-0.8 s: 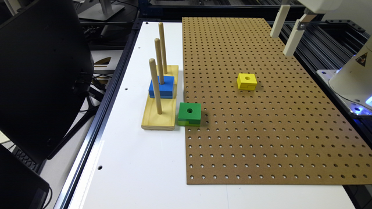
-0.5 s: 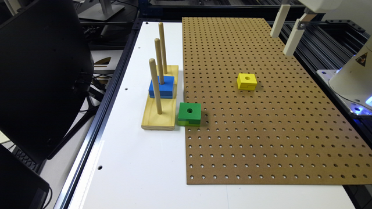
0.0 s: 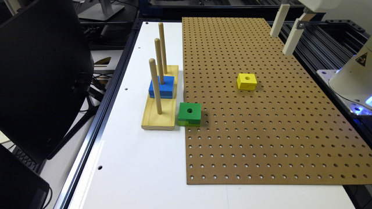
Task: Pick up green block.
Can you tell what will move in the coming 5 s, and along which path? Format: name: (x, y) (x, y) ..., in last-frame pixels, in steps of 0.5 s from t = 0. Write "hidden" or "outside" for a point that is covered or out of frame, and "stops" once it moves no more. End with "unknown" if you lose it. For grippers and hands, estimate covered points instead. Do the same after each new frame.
gripper: (278, 41) (275, 39) (271, 38) (258, 45) (245, 49) (237, 52) (224, 56) (216, 58) (210, 61) (206, 79) (199, 79)

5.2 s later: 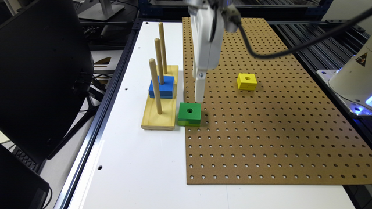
green block: (189, 114) (189, 114) (189, 114) (189, 114) (189, 114) (190, 114) (190, 114) (191, 114) (192, 108) (192, 101) (193, 97)
gripper: (199, 83) (196, 92) (196, 99) (195, 98) (194, 98) (191, 111) (189, 111) (189, 111) (190, 110) (189, 107) (191, 93)

